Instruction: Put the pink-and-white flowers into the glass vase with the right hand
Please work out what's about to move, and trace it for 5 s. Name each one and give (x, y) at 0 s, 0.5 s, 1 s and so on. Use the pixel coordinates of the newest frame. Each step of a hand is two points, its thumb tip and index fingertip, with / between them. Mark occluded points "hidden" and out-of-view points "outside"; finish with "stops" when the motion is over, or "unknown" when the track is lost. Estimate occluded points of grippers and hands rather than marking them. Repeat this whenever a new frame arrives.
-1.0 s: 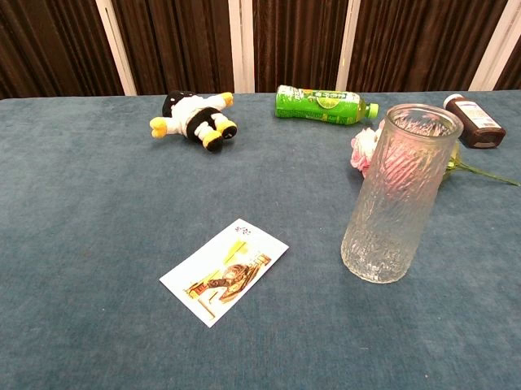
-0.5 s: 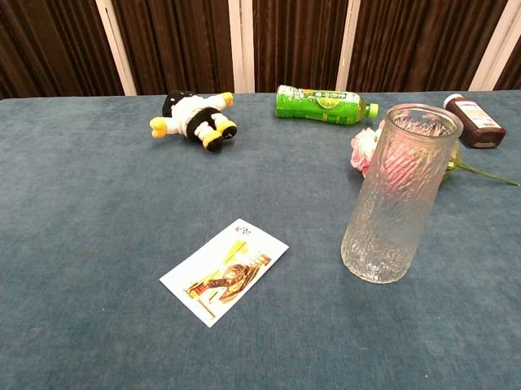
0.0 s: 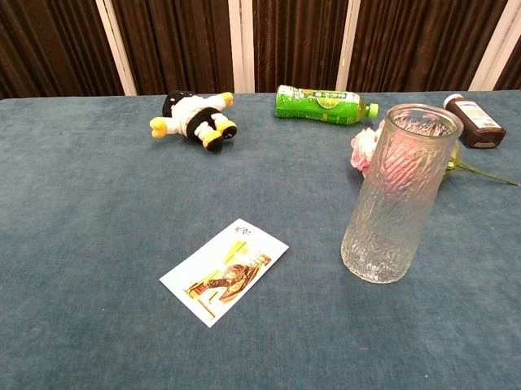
pink-and-white flower bouquet: (412, 158) (412, 158) (412, 158) (412, 158) (412, 158) (412, 158) (411, 160) (410, 151) (424, 76) (479, 10) (454, 6)
right robot hand: outside outside (509, 145)/(488, 71) (445, 170)/(426, 104) (428, 167)/(407, 124) (417, 165)/(399, 135) (410, 161)/(396, 142) (408, 148)/(399, 132) (414, 75)/(415, 57) outside outside

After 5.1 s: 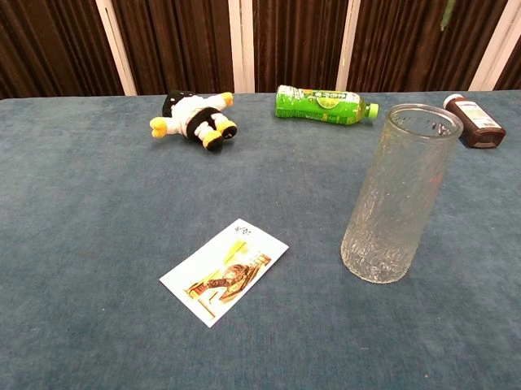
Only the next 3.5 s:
pink-and-white flower bouquet: (449, 5) (441, 16) (457, 24) (465, 37) (438, 70) (439, 73) (443, 75) (443, 75)

